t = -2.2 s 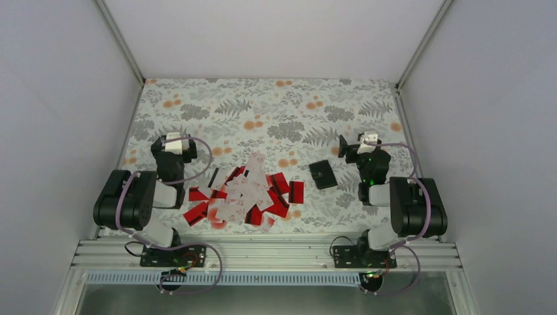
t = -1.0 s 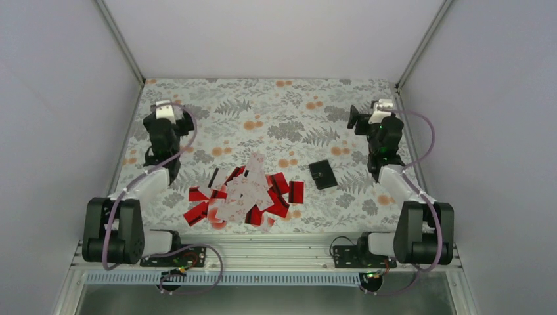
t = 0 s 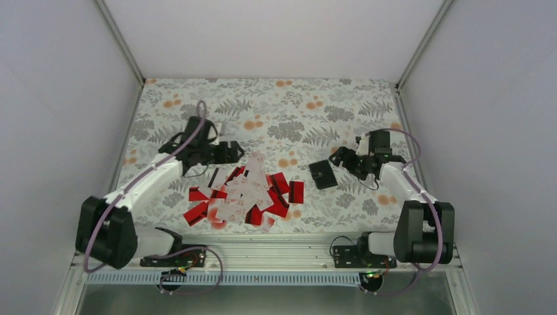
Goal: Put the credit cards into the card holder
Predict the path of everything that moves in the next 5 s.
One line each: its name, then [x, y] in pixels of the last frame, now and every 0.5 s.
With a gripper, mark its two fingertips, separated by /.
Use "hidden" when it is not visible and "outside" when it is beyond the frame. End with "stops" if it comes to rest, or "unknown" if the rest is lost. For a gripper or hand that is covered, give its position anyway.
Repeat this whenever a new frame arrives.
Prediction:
black card holder: [323, 174] [323, 174] [323, 174] [322, 174] [322, 175] [322, 170] [320, 153] [322, 139] [325, 137] [323, 134] [321, 130]
robot's left gripper: [221, 155]/[243, 152] [277, 154]/[295, 154] [299, 165]/[314, 166] [308, 170]/[317, 171] [313, 171]/[316, 171] [315, 171]/[316, 171] [309, 143]/[310, 143] [312, 128]/[312, 128] [314, 127]/[316, 128] [304, 115]/[316, 122] [309, 120]/[318, 127]
robot's right gripper: [330, 157]/[348, 167] [330, 167]/[345, 177] [329, 173]/[341, 182] [327, 176]/[335, 181] [326, 180]/[331, 185] [323, 172]/[337, 183] [327, 146]/[342, 155] [326, 135]/[328, 137] [325, 133]/[326, 133] [326, 127]/[327, 128] [320, 125]/[321, 127]

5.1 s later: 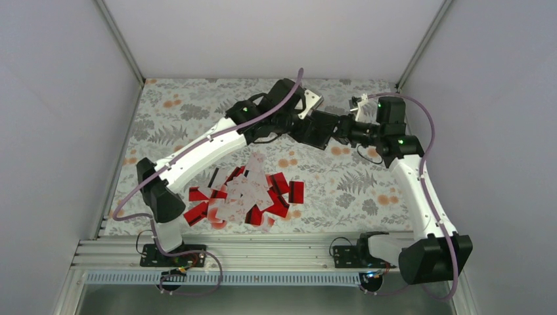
black card holder: [320, 130] [321, 133] [320, 135] [318, 138] [315, 138] [303, 136] [285, 135] [280, 133] [278, 129] [275, 119] [272, 117]
robot's left gripper: [308, 122]/[317, 128] [310, 127]/[318, 133] [311, 131]/[313, 133] [235, 124]/[246, 127] [221, 113]/[244, 119] [254, 125]/[275, 141] [260, 120]/[286, 136] [247, 126]/[268, 136] [237, 117]/[253, 122] [244, 115]/[261, 122] [249, 112]/[270, 125]
robot's right gripper: [320, 125]/[321, 127] [320, 128]/[321, 129] [319, 130]/[321, 132] [317, 134]/[319, 135] [317, 135]/[318, 137] [299, 133]/[300, 134] [282, 133]/[284, 134] [280, 129]/[282, 130] [275, 124]/[277, 125] [272, 116]/[273, 117] [271, 113]/[272, 114]

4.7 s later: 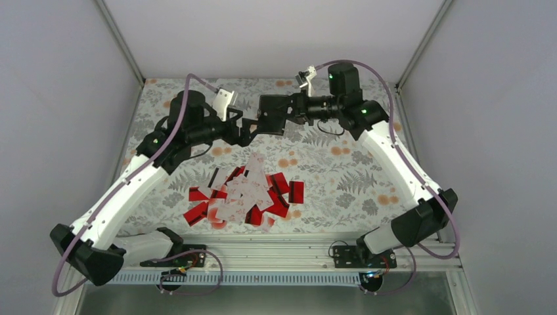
black card holder: [272, 115] [272, 118] [272, 118] [270, 115] [269, 106] [270, 100] [270, 99] [271, 99] [263, 94] [258, 122] [267, 109]
robot's left gripper: [242, 113]/[264, 125] [251, 112]/[272, 122] [240, 109]/[256, 114] [241, 109]/[254, 112] [246, 103]/[254, 107] [260, 107]/[262, 111] [270, 108]/[270, 111] [270, 108]/[270, 108] [264, 102]/[265, 102] [266, 117]/[266, 117] [274, 124]/[274, 125]
robot's right gripper: [271, 110]/[273, 112] [271, 113]/[272, 114] [271, 115]/[272, 116] [269, 111]/[270, 112] [269, 101]/[269, 101] [270, 96]/[270, 97] [270, 96]/[269, 96] [270, 96]/[270, 96] [274, 94]/[279, 97] [278, 101]/[290, 105] [297, 117]/[307, 129]

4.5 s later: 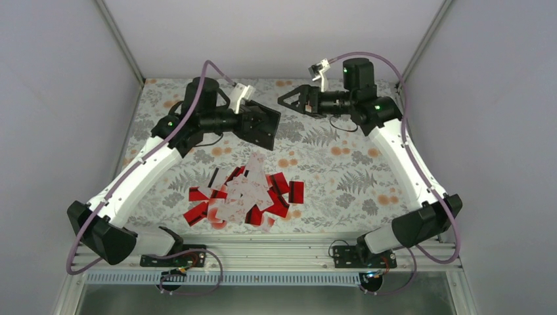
black card holder: [258, 124] [267, 108] [277, 91] [287, 79] [293, 85] [297, 92] [293, 106] [289, 120] [285, 130] [282, 131] [279, 133]
robot's left gripper: [267, 118]/[267, 119] [274, 125]/[275, 125] [281, 102]/[281, 102] [292, 70]/[292, 71] [292, 69]/[292, 70] [306, 86]/[306, 86] [301, 108]/[301, 109] [282, 131]/[283, 132] [273, 134]/[277, 136] [269, 136]/[273, 138] [264, 140]/[270, 141]
robot's right gripper: [278, 101]/[291, 106] [298, 116]/[306, 129] [296, 110]/[296, 125] [297, 73]/[293, 93] [307, 91]/[315, 112] [322, 113]/[337, 131] [328, 125]/[342, 143] [326, 127]/[340, 145] [324, 135]/[338, 151] [307, 130]/[318, 135] [281, 139]/[287, 141]

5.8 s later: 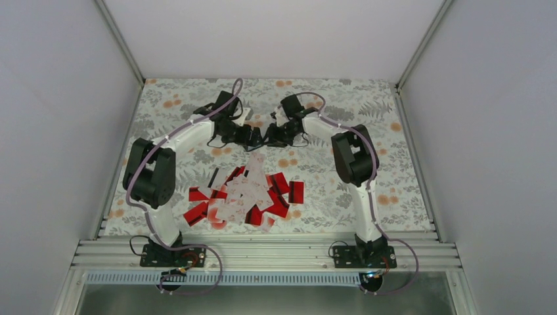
robot's left gripper: [240, 139]/[262, 142] [234, 148]/[255, 150] [227, 142]/[250, 144] [214, 141]/[232, 139] [230, 146]/[237, 146] [247, 130]/[254, 129] [242, 134]/[251, 134] [239, 137]/[247, 136] [246, 140]/[253, 139] [239, 137]/[247, 136] [247, 124]/[254, 123]
robot's right gripper: [262, 143]/[267, 145] [244, 134]/[248, 136] [249, 142]/[251, 144] [254, 141]/[256, 142] [254, 141]/[256, 142] [256, 141]/[259, 142] [256, 141]/[259, 142] [254, 127]/[258, 128] stops

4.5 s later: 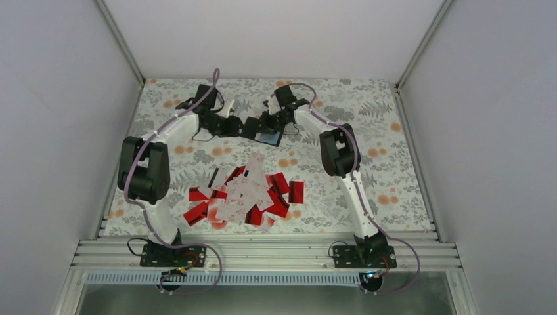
robot's left gripper: [239, 133]/[247, 132] [247, 125]/[254, 124] [246, 128]/[254, 127] [246, 136]/[253, 135] [246, 136]/[253, 135] [246, 136]/[253, 135] [246, 136]/[253, 135] [245, 139]/[252, 137] [231, 135]/[239, 133] [227, 134]/[235, 132] [227, 131]/[237, 131]
robot's right gripper: [254, 130]/[258, 131] [255, 129]/[259, 131] [270, 118]/[277, 120] [272, 129]/[280, 133] [271, 132]/[279, 136] [269, 130]/[276, 134] [264, 131]/[270, 134] [251, 132]/[256, 135] [247, 133]/[252, 137] [249, 134]/[254, 137] [250, 132]/[257, 134]

